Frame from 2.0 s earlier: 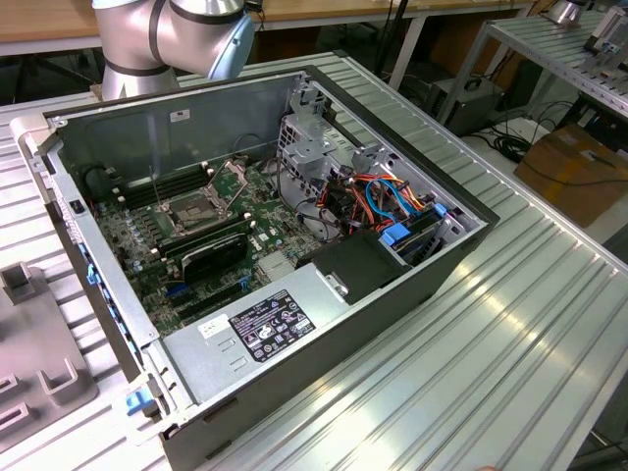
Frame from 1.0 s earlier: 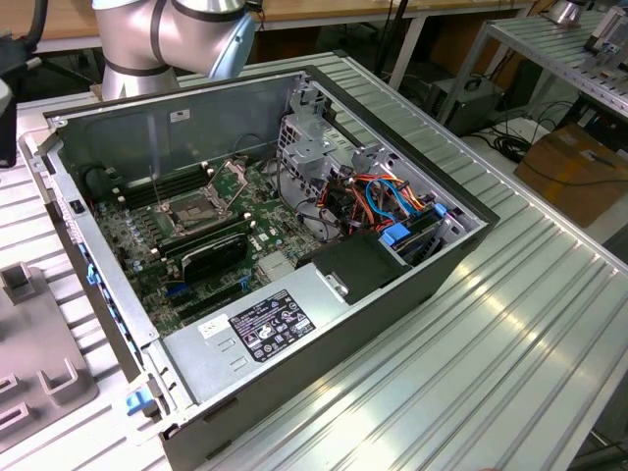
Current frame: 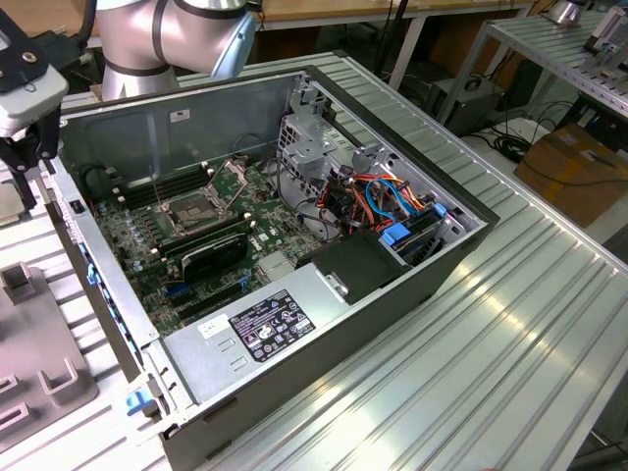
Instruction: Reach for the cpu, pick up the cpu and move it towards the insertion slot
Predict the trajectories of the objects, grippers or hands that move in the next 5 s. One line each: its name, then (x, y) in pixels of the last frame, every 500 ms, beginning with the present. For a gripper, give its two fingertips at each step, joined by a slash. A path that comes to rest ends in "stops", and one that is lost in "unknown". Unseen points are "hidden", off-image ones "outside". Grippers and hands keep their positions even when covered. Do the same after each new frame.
square silver CPU chip: (0, 205) (13, 202) (25, 198) (38, 193) (47, 191) (56, 188) (66, 184) (78, 180) (92, 175) (108, 170) (114, 167)
black two-finger gripper: (0, 224)/(30, 206) (0, 220)/(46, 201) (2, 215)/(60, 197) (5, 211)/(74, 192) (14, 208)/(82, 189) (24, 206)/(90, 186) (34, 201)/(99, 183) (47, 196)/(110, 179) (63, 191)/(124, 174) (81, 184)/(139, 168) (87, 182)/(144, 165)

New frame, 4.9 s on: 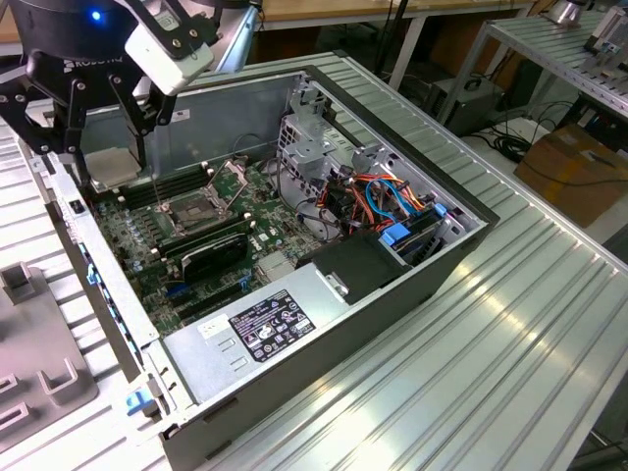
square silver CPU chip: (113, 168) (117, 166) (121, 164) (124, 163) (128, 161) (131, 159) (137, 156) (145, 151) (152, 146) (159, 140) (166, 135)
black two-finger gripper: (86, 183)/(143, 166) (91, 179)/(147, 164) (95, 177)/(150, 162) (98, 176)/(153, 161) (102, 173)/(156, 159) (106, 171)/(159, 157) (111, 168)/(164, 154) (119, 163)/(171, 150) (128, 157)/(178, 145) (136, 151)/(184, 140) (144, 145)/(191, 134)

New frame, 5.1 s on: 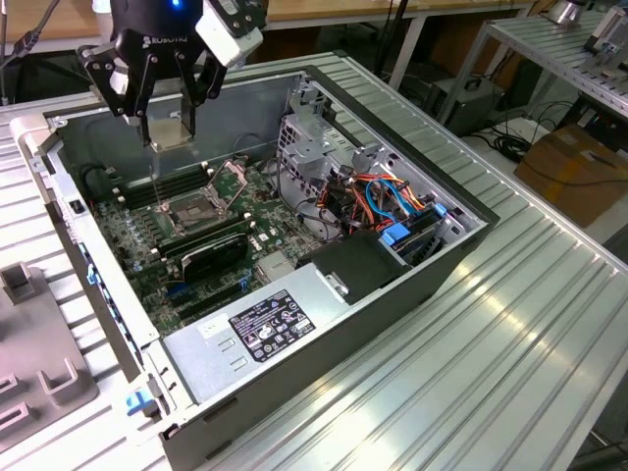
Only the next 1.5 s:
square silver CPU chip: (168, 133) (173, 123) (177, 116) (179, 114)
black two-finger gripper: (146, 143)/(192, 133) (152, 132)/(195, 123) (156, 125)/(198, 116) (158, 123)/(200, 114)

